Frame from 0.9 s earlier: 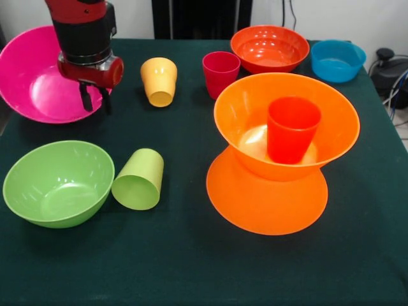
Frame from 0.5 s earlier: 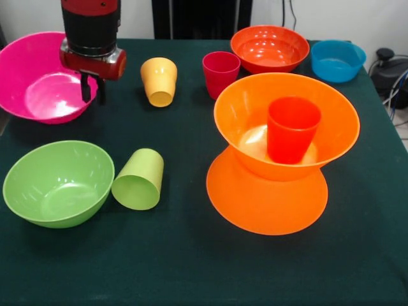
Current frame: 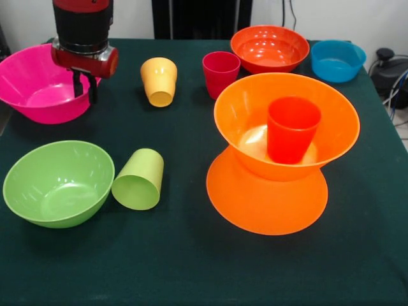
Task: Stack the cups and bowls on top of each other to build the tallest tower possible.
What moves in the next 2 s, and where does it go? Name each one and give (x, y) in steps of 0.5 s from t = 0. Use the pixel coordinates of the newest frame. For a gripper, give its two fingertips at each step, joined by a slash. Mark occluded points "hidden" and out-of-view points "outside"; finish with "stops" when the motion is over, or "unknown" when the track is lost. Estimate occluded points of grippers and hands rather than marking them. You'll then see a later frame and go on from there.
pink bowl: (48, 84) (47, 83) (35, 81) (26, 77) (25, 75)
gripper: (91, 102)/(86, 101) (89, 101)/(86, 100) (72, 86)/(72, 86) (51, 73)/(51, 73) (47, 70)/(47, 70)

